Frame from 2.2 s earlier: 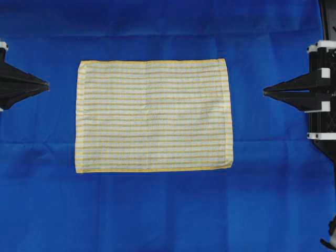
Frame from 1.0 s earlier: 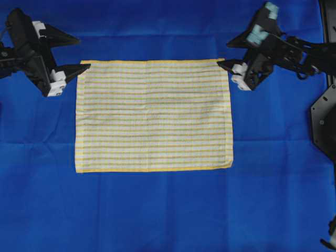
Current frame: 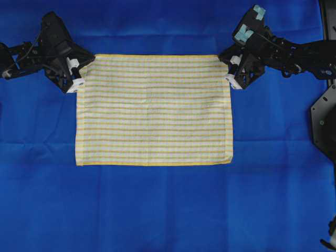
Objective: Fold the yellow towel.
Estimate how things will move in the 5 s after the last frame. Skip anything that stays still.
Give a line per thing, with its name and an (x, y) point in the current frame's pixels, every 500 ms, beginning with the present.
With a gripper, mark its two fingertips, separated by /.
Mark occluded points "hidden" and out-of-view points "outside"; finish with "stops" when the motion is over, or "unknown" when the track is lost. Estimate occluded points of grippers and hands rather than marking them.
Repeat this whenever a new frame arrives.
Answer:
yellow checked towel: (154, 110) (154, 107) (153, 106) (153, 118) (153, 130) stops
robot's left gripper: (90, 57)/(91, 60) (88, 53)/(89, 55) (86, 52)/(87, 54) (83, 86)/(84, 88) (78, 124)/(78, 127) (86, 138)/(85, 142) (87, 128)/(84, 152) (87, 101)/(89, 126) (82, 93)/(88, 116) (84, 100)/(86, 109) (84, 106)/(85, 108)
robot's right gripper: (222, 58)/(225, 55) (221, 52)/(225, 48) (221, 53)/(224, 50) (224, 83)/(227, 79) (225, 122)/(227, 117) (228, 136)/(228, 130) (227, 150)/(230, 128) (220, 122)/(229, 97) (220, 114)/(232, 92) (221, 111)/(228, 97) (222, 106)/(224, 102)

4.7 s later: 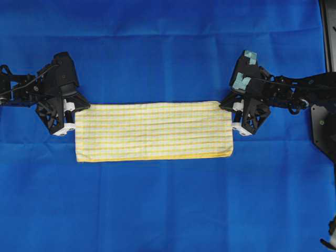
yellow checked towel: (154, 131) (153, 131) (153, 118) (155, 113) (157, 108) (165, 103) (178, 100) (188, 97) (197, 94) (197, 103) (177, 102)
robot's left gripper: (84, 106)/(84, 108) (84, 106)/(84, 109) (80, 98)/(80, 100) (75, 101)/(76, 103) (87, 143)/(87, 146) (133, 163)/(132, 166) (189, 175)/(188, 179) (199, 177)/(199, 180) (210, 175)/(210, 178) (200, 172)/(199, 175) (167, 168)/(166, 171)
robot's right gripper: (223, 107)/(225, 103) (221, 102)/(223, 99) (227, 95)/(228, 91) (229, 93)/(230, 89) (213, 57)/(216, 54) (196, 28)/(198, 24) (188, 19)/(190, 16) (185, 18)/(188, 15) (198, 20)/(201, 16) (187, 22)/(190, 18) (158, 19)/(160, 15)

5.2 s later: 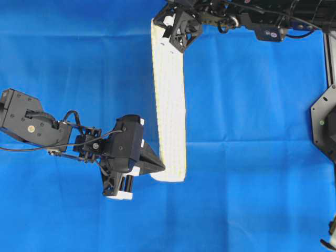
yellow checked towel: (170, 101) (166, 102) (155, 101) (154, 101) (154, 101) (154, 101) (154, 101) (154, 100) (154, 97) (154, 100) (154, 108)
robot's left gripper: (163, 168)/(163, 170) (159, 169)/(158, 173) (147, 159)/(143, 181) (137, 118)/(137, 140) (115, 78)/(117, 106) (121, 53)/(129, 81) (124, 14)/(138, 39) (129, 16)/(141, 35) (133, 24)/(135, 26) (135, 16)/(137, 19) (137, 27)/(139, 31)
robot's right gripper: (155, 19)/(157, 16) (150, 23)/(153, 19) (145, 32)/(160, 10) (170, 47)/(183, 23) (194, 75)/(204, 48) (184, 51)/(197, 27) (175, 33)/(192, 13) (170, 37)/(186, 21) (175, 32)/(178, 29) (175, 27)/(179, 23) (175, 34)/(179, 30)

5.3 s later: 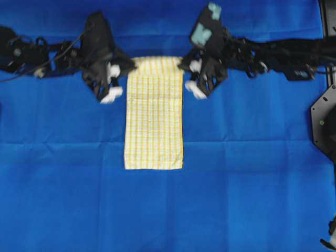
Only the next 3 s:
yellow checked towel: (154, 113) (154, 124) (154, 131) stops
robot's left gripper: (136, 65)/(137, 69) (130, 133)/(130, 137) (131, 151)/(131, 155) (132, 152)/(132, 156) (120, 136)/(118, 165) (76, 119)/(70, 150) (47, 103)/(41, 134)
robot's right gripper: (178, 68)/(181, 63) (178, 121)/(180, 116) (177, 144)/(178, 139) (173, 151)/(174, 145) (182, 161)/(186, 132) (233, 141)/(232, 110) (267, 130)/(264, 99)

